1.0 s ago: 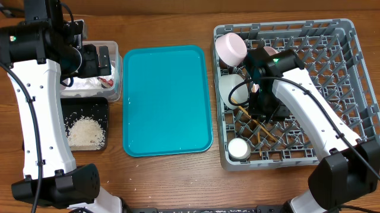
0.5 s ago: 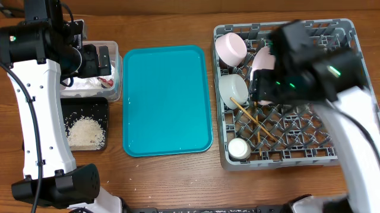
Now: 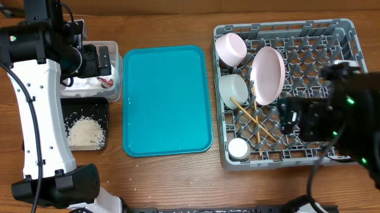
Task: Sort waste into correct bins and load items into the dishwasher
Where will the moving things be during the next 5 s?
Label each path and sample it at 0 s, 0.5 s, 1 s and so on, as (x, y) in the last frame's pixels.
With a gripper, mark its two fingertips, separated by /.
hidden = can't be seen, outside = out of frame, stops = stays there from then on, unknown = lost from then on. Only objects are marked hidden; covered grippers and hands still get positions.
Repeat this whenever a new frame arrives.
robot's left gripper: (75, 73)/(110, 68) (75, 73)/(110, 68) (75, 73)/(110, 68) (75, 73)/(110, 68) (75, 73)/(110, 68) (75, 73)/(110, 68) (57, 77)/(97, 71) (49, 105)/(94, 101) (79, 89)/(121, 96) (96, 111)/(134, 118) (101, 118)/(136, 123)
robot's right gripper: (281, 102)/(324, 102) (294, 84)/(336, 79) (270, 118)/(303, 111) (266, 124)/(296, 117) stops

